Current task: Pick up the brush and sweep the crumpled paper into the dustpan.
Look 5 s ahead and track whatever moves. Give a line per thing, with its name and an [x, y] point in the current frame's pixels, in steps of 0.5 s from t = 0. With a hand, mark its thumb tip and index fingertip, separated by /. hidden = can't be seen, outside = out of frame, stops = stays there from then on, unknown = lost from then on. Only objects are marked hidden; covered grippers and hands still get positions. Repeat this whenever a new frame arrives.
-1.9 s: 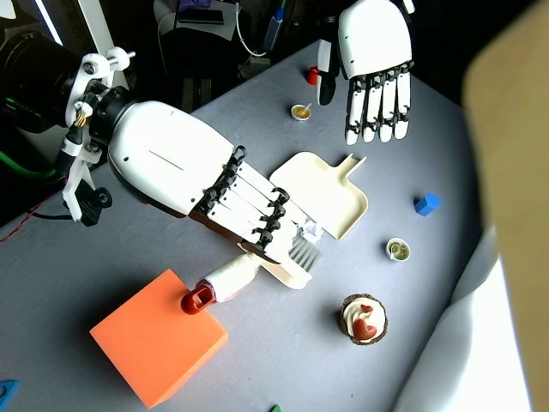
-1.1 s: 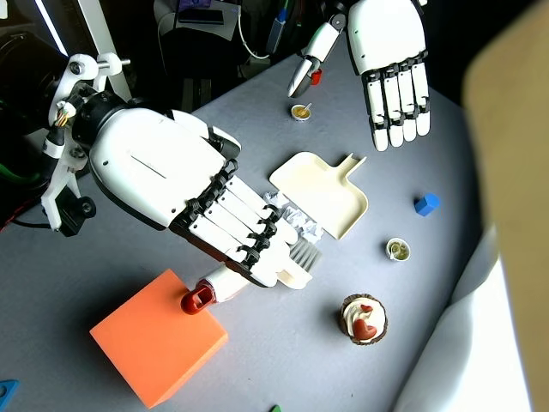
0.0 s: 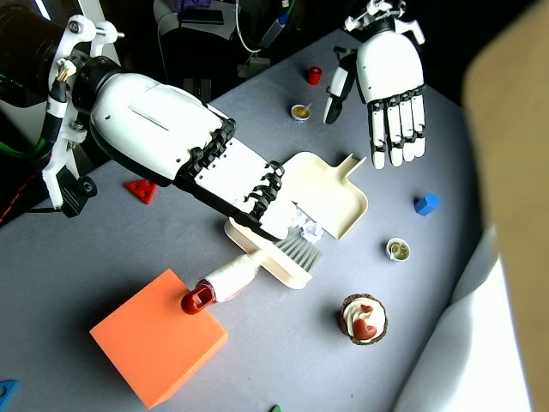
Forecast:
cream dustpan: [320, 193] [320, 193] [320, 193] [320, 193] [320, 193] [320, 192] [322, 188] [323, 185] [326, 191] [328, 198] [330, 205]
left robot hand: [210, 154]/[293, 206] [208, 159]/[288, 213] [207, 161]/[286, 214] [207, 161]/[286, 214] [207, 161]/[286, 213] [207, 162]/[287, 212] [205, 165]/[290, 208] [204, 167]/[293, 203] [204, 195]/[290, 217] [204, 222]/[287, 230] [204, 250]/[283, 243]
right robot hand: [328, 122]/[378, 167] [329, 132]/[375, 171] [322, 141]/[367, 177] [326, 147]/[364, 180] [329, 153]/[360, 182] [334, 158]/[359, 184] [342, 157]/[365, 179] [350, 157]/[371, 175] [353, 163]/[374, 181] [356, 170]/[377, 188] [359, 176]/[380, 194]

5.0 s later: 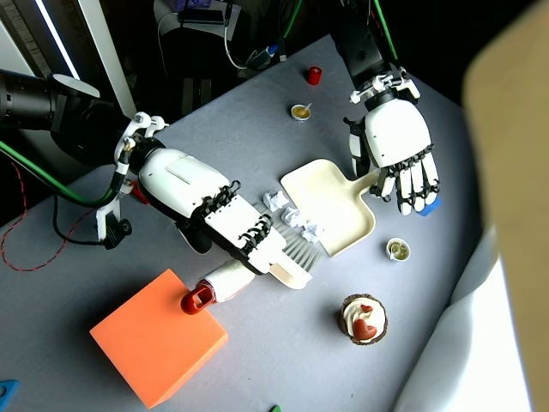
cream hand brush with red handle tip: [259, 257] [259, 257] [259, 257] [259, 257] [256, 253] [252, 248] [249, 246] [253, 234] [258, 213] [262, 192] [256, 176]
left robot hand: [204, 250]/[283, 243] [208, 255]/[287, 254] [219, 264]/[296, 260] [224, 272]/[306, 269] [220, 284]/[289, 279] [213, 296]/[265, 288] [208, 295]/[255, 291] [215, 288]/[251, 286] [235, 265]/[255, 245] [258, 238]/[261, 197] [260, 219]/[255, 164]

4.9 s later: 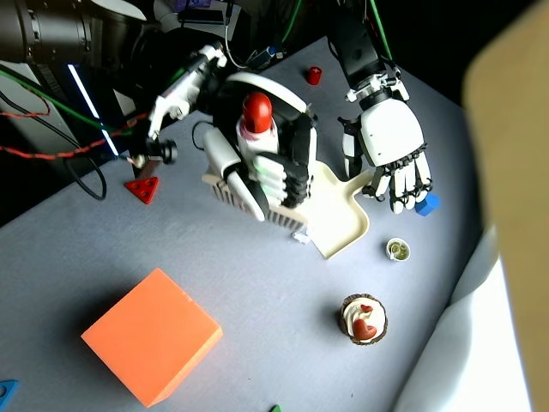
cream hand brush with red handle tip: [256, 174] [253, 183] [253, 190] [264, 191] [276, 192] [293, 189] [306, 190] [317, 184] [313, 183] [300, 181] [272, 195]
crumpled white paper ball: [303, 234] [303, 234] [303, 234] hidden hidden hidden hidden hidden hidden hidden [330, 204]
left robot hand: [262, 218]/[256, 162] [254, 225]/[249, 169] [251, 230]/[246, 175] [262, 230]/[259, 176] [272, 229]/[273, 177] [290, 224]/[291, 174] [300, 228]/[301, 180] [311, 223]/[311, 176] [305, 230]/[302, 181] [291, 232]/[285, 185] [256, 247]/[246, 204]

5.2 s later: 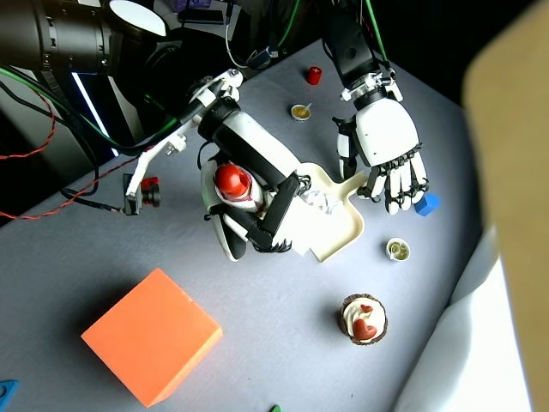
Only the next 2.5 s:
cream hand brush with red handle tip: [256, 206] [249, 208] [248, 205] [223, 250] [231, 243] [231, 243]
left robot hand: [235, 258]/[224, 217] [229, 259]/[216, 215] [226, 252]/[214, 214] [198, 234]/[256, 238] [197, 201]/[304, 231] [202, 203]/[293, 240]
right robot hand: [347, 178]/[368, 196] [340, 179]/[378, 216] [340, 179]/[391, 219] [350, 173]/[405, 213] [353, 169]/[416, 210] [340, 166]/[399, 207]

